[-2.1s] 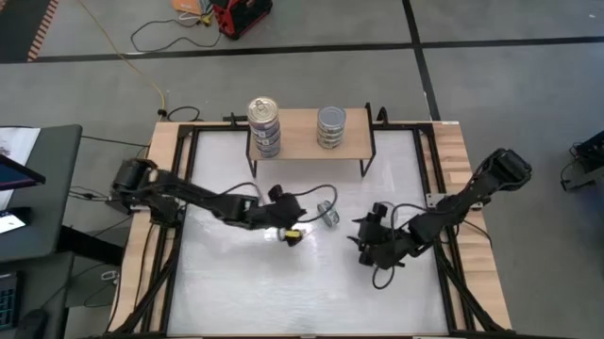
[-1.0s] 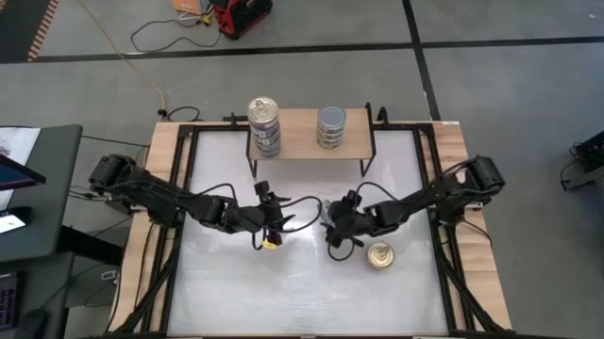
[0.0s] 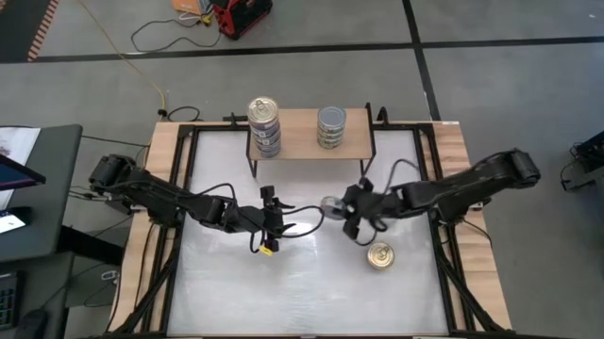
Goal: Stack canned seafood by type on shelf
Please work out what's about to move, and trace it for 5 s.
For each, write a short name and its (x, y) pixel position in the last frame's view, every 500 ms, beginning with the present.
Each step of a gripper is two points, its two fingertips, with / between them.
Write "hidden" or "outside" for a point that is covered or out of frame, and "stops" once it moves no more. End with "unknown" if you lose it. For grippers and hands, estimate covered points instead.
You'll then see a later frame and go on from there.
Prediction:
silver seafood can: (333, 208) (338, 170) (343, 131) (342, 113) (337, 107) (336, 108) (335, 109) (335, 109) (333, 112) stops
robot's left gripper: (295, 208)/(296, 223) (304, 213)/(302, 228) (309, 215)/(305, 229) (304, 234)/(296, 248) (308, 215)/(304, 230) (308, 214)/(304, 229) (308, 214)/(304, 228) (307, 214)/(304, 229) (307, 216)/(304, 230) (306, 214)/(304, 229) (303, 206)/(303, 221)
robot's right gripper: (334, 210)/(337, 202) (352, 164)/(355, 157) (349, 127)/(351, 123) (339, 108)/(341, 106) (336, 106)/(339, 106) (336, 109)/(338, 109) (335, 110)/(339, 109) (339, 106)/(343, 104) (336, 113)/(342, 109) (348, 101)/(355, 96) (357, 154)/(363, 142)

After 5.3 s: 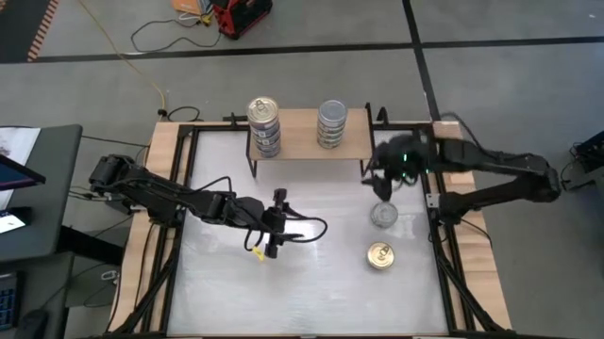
silver seafood can: (384, 214) hidden (384, 214) (379, 216) (354, 235) (349, 242) (350, 244) hidden (346, 240) (355, 246) (356, 246)
robot's left gripper: (306, 220)/(304, 235) (305, 215)/(305, 230) (304, 217)/(304, 232) (294, 215)/(294, 231) (285, 216)/(285, 231) (290, 224)/(291, 238) stops
robot's right gripper: (362, 185)/(367, 171) (383, 212)/(392, 199) (401, 198)/(412, 188) (394, 210)/(402, 198) (348, 221)/(355, 209) (342, 229)/(346, 214) (333, 241)/(336, 225) (332, 238)/(334, 223) (334, 235)/(336, 220) (334, 228)/(335, 213) (344, 242)/(345, 226)

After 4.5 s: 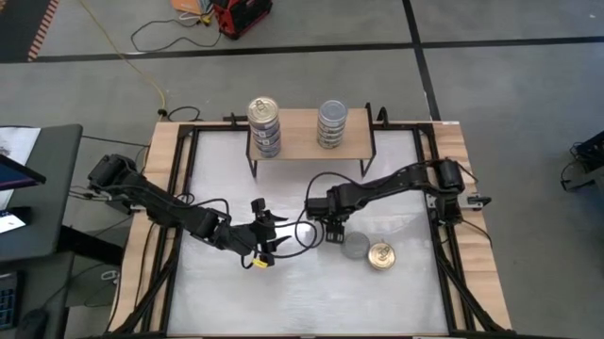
silver seafood can: (355, 246) (356, 246) (355, 246) (355, 245) (353, 243) hidden hidden hidden hidden (345, 191) (343, 133)
robot's left gripper: (288, 220)/(291, 235) (289, 221)/(291, 236) (290, 223)/(292, 238) (288, 221)/(290, 236) (288, 224)/(289, 239) (287, 227)/(288, 242) (292, 236)/(291, 252) (291, 236)/(290, 252) (292, 233)/(291, 249) (297, 253)/(291, 269) (300, 229)/(296, 245)
robot's right gripper: (334, 228)/(335, 213) (344, 242)/(345, 226) (341, 245)/(342, 230) (338, 245)/(339, 229) (336, 235)/(338, 219) (348, 233)/(354, 217) (348, 246)/(355, 231) (353, 247)/(359, 234) (355, 242)/(357, 234) (341, 193)/(344, 186) (349, 126)/(352, 122)

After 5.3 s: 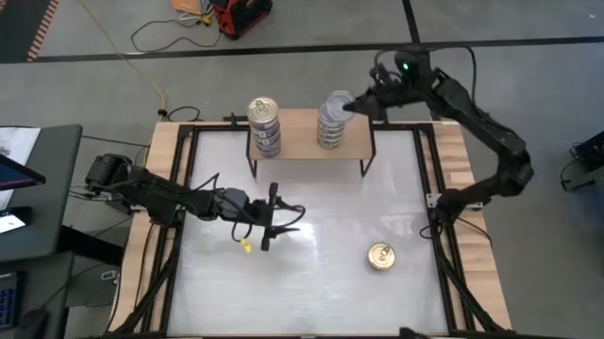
silver seafood can: (340, 105) (340, 101) (340, 100) (339, 103) (338, 104) (336, 105) (337, 105) (335, 105) (332, 111) (328, 149) (325, 195)
robot's left gripper: (303, 210)/(301, 226) (302, 204)/(302, 219) (301, 203)/(301, 218) (300, 203)/(300, 219) (300, 203)/(300, 219) (300, 203)/(300, 219) (300, 203)/(300, 219) (300, 203)/(300, 219) (298, 205)/(298, 221) (300, 195)/(301, 210) (297, 211)/(298, 226)
robot's right gripper: (341, 108)/(343, 105) (343, 96)/(345, 96) (340, 99)/(344, 98) (336, 97)/(339, 96) (330, 96)/(334, 96) (329, 95)/(334, 94) (328, 92)/(332, 90) (322, 93)/(326, 90) (325, 85)/(332, 83) (342, 90)/(348, 86) (347, 171)/(351, 159)

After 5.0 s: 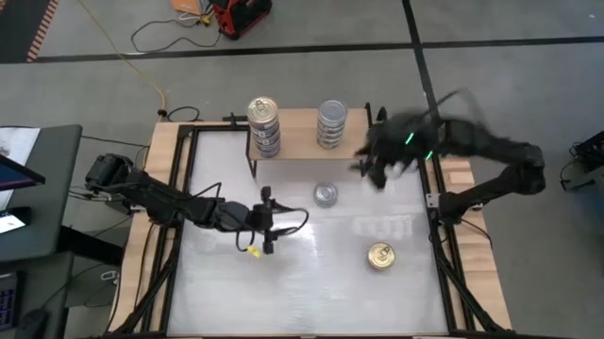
silver seafood can: (325, 195) (325, 195) hidden hidden (328, 229) (326, 231) (321, 232) (316, 235) (312, 237) hidden hidden
robot's left gripper: (297, 211)/(298, 226) (296, 214)/(296, 229) (293, 217)/(294, 232) (292, 219)/(293, 233) (295, 228)/(296, 242) (310, 227)/(311, 240) (309, 230)/(310, 242) (308, 234)/(308, 246) (312, 233)/(311, 246) (316, 234)/(315, 247) (328, 230)/(327, 244)
robot's right gripper: (347, 171)/(351, 159) (330, 210)/(333, 197) (319, 197)/(324, 186) (319, 228)/(322, 216) (332, 236)/(334, 222) (350, 236)/(350, 223) (331, 241)/(331, 227) (326, 244)/(326, 230) (306, 241)/(306, 227) (316, 237)/(316, 223) (356, 234)/(360, 221)

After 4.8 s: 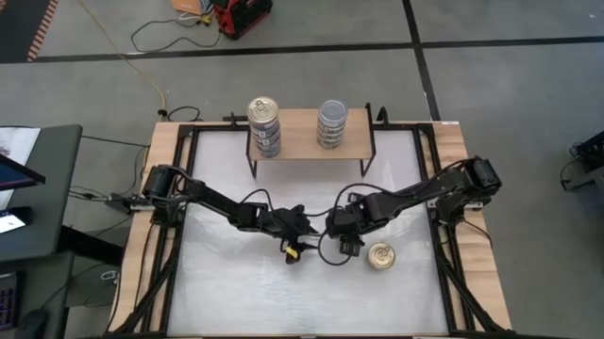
silver seafood can: hidden hidden hidden hidden (349, 243) (347, 242) (343, 244) (338, 245) (334, 247) (327, 248) (321, 250)
robot's left gripper: (320, 234)/(319, 247) (333, 228)/(333, 242) (342, 229)/(342, 242) (345, 226)/(345, 238) (346, 225)/(346, 238) (336, 232)/(337, 244) (324, 240)/(324, 247) (317, 239)/(317, 246) (315, 240)/(315, 248) (308, 244)/(308, 251) (305, 242)/(305, 249)
robot's right gripper: (346, 235)/(348, 221) (359, 232)/(363, 220) (366, 237)/(369, 225) (375, 240)/(378, 227) (381, 236)/(384, 223) (372, 235)/(375, 222) (367, 239)/(370, 226) (361, 244)/(362, 230) (340, 244)/(341, 229) (340, 245)/(341, 230) (336, 250)/(336, 235)

